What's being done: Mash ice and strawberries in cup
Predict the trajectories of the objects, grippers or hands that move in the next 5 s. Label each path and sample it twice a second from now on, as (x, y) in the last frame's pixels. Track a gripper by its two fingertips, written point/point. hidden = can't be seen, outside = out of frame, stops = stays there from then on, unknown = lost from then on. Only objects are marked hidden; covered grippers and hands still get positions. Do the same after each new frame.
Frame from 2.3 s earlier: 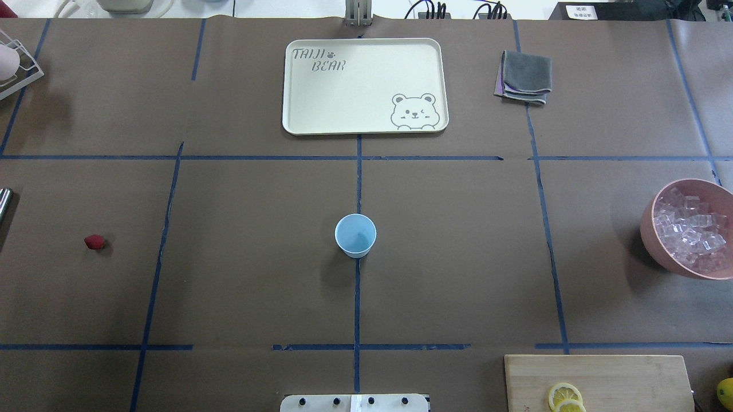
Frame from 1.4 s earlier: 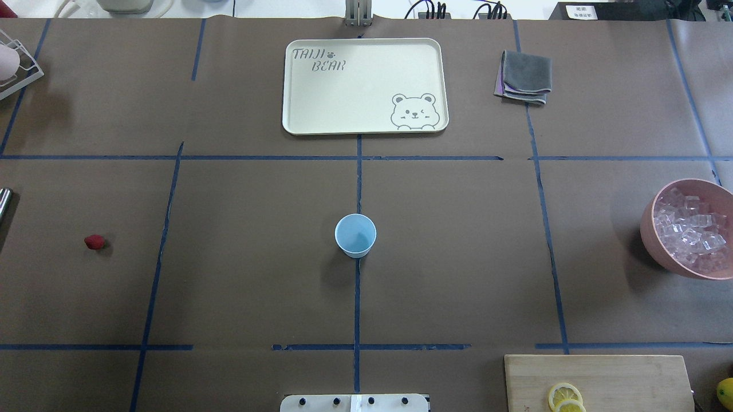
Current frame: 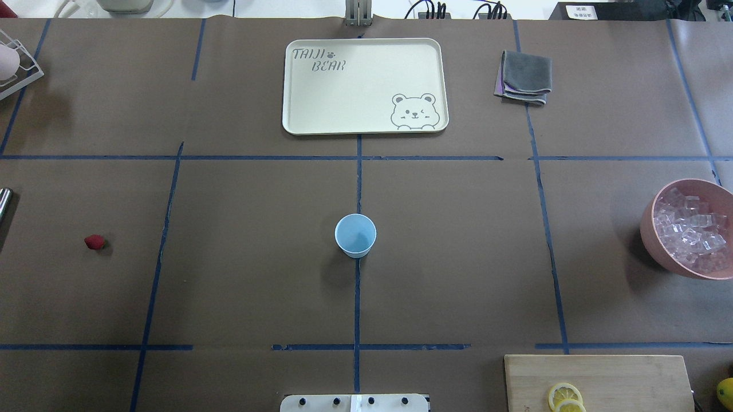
clear ice cube: (691, 221) (691, 221) (691, 221) (691, 221) (691, 221) (691, 221) (691, 221) (691, 221) (691, 220) (692, 208) (646, 183)
robot's right gripper: outside outside outside (718, 196)/outside (699, 209)/outside (688, 213)/outside (678, 216)/(723, 217) (677, 219)/(717, 220) (684, 220)/(706, 221) (689, 214)/(702, 214) (669, 175)/(682, 176)

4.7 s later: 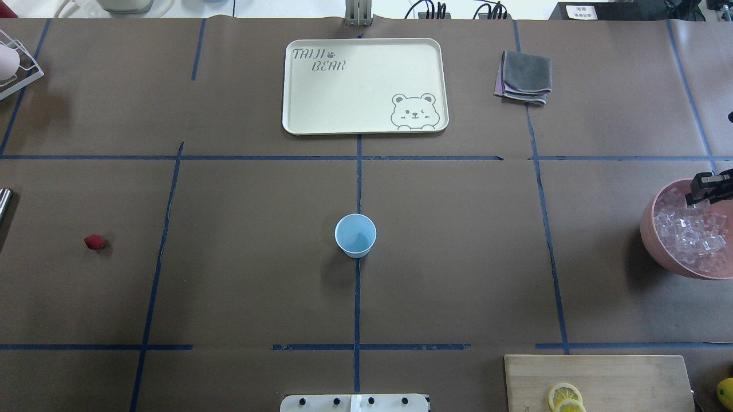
clear ice cube: (693, 204) (620, 172) (511, 178) (409, 210) (366, 232) (360, 237) stops
robot's left gripper: outside outside outside outside outside outside outside outside outside/(2, 191) stops
robot's right gripper: (688, 202)/(701, 202) (636, 160)/(649, 163) (495, 166)/(507, 172) (393, 212)/(404, 219) (361, 225)/(373, 232) (352, 225)/(364, 231) (341, 217)/(375, 236) (404, 174)/(446, 200) (558, 174)/(604, 189) (659, 203)/(710, 210) (683, 206)/outside

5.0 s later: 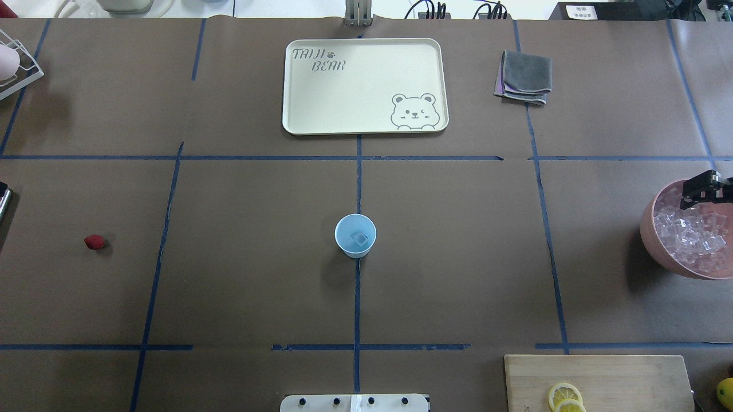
clear ice cube: (714, 241) (714, 241) (714, 241) (714, 241) (714, 241) (714, 241) (714, 241) (713, 241) (713, 239) (716, 233) (698, 222)
robot's left gripper: outside/(1, 192) outside/(0, 192) outside outside outside outside outside stops
robot's right gripper: (683, 206)/outside (681, 204)/(729, 224) (684, 204)/(730, 229) (699, 213)/outside (701, 214)/outside (697, 210)/(730, 245) (694, 213)/(724, 248) (697, 222)/(721, 249) (703, 233)/(715, 246) (707, 236)/(715, 245) (713, 215)/(721, 224)

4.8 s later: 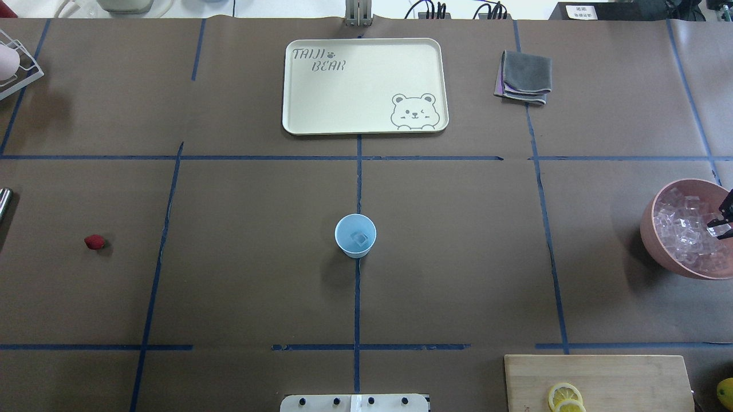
clear ice cube: (718, 230) (664, 208) (610, 186) (503, 196) (402, 217) (361, 235) (354, 240) stops
robot's right gripper: (712, 226)/(719, 235) (698, 186)/(704, 195) (622, 174)/(629, 182) (486, 184)/(496, 192) (385, 216)/(396, 222) (355, 230)/(365, 235) (349, 231)/(367, 239) (390, 182)/(433, 206) (558, 167)/(606, 184) (670, 195)/(722, 205) (685, 207)/outside

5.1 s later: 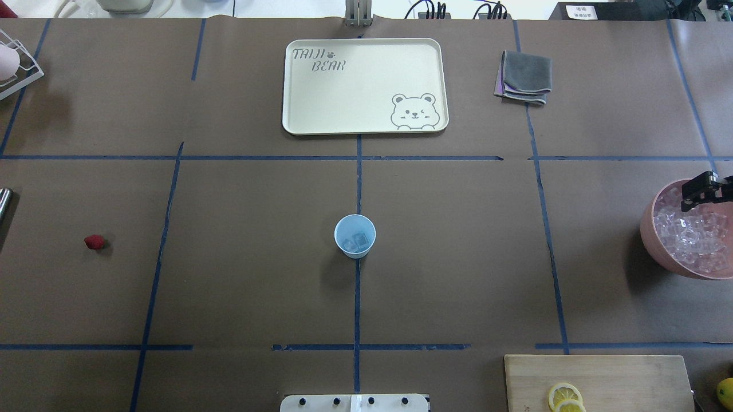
clear ice cube: (693, 240) (693, 240) (693, 240) (693, 240) (693, 240) (676, 224) (605, 182) (477, 196) (379, 217) (355, 234) (354, 238)
robot's right gripper: (684, 209)/outside (679, 226)/(729, 234) (674, 234)/(720, 241) (675, 235)/(711, 241) (682, 238)/(696, 240) (675, 224)/(689, 226) (588, 174)/(600, 181) (445, 178)/(457, 188) (373, 212)/(384, 221) (351, 226)/(362, 235) (346, 224)/(362, 238)

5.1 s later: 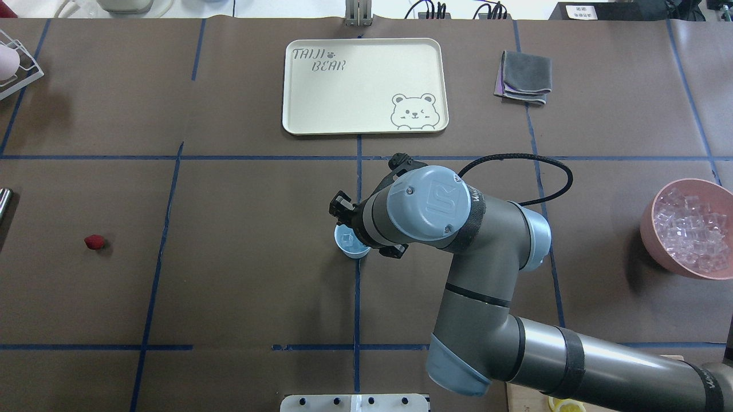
red strawberry: (95, 241) (95, 241) (95, 241) (95, 241) (95, 241) (95, 241) (95, 241) (101, 240) (109, 238) (141, 233) (259, 222)
robot's left gripper: outside outside outside/(37, 207) (63, 222)/(105, 219) (78, 232)/(120, 229) (76, 235)/(116, 232) (78, 237)/(114, 234) (81, 238)/(112, 235) (92, 238)/(106, 237) (127, 225)/(140, 223) (253, 206)/(266, 200)
robot's right gripper: (343, 222)/(364, 239) (360, 190)/(396, 222) (451, 160)/(491, 193) (474, 159)/(513, 190) (487, 157)/(526, 187) (485, 156)/(525, 186) (485, 156)/(524, 186) (485, 156)/(524, 187) (484, 156)/(523, 186) (486, 152)/(525, 183) (496, 143)/(535, 174)

